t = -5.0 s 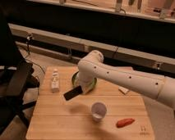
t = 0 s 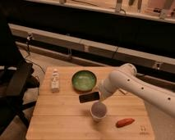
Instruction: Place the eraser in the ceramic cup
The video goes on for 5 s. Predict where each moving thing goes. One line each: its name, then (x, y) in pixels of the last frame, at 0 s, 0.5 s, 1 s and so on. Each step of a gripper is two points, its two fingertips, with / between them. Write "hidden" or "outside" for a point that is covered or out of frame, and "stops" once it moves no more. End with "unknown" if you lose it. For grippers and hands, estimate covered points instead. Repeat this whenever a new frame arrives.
black eraser: (89, 97) (90, 98) (90, 99) (91, 100) (92, 101) (92, 101) (93, 102) (93, 103) (94, 104) (95, 105) (97, 107)
robot's right gripper: (96, 96)/(95, 95) (98, 97)/(97, 96) (99, 99)/(98, 97) (100, 99)/(99, 98) (100, 100)/(100, 99) (101, 101)/(100, 99) (101, 101)/(101, 100) (101, 101)/(101, 100) (101, 102)/(101, 101) (102, 105)/(102, 104) (106, 111)/(103, 103)

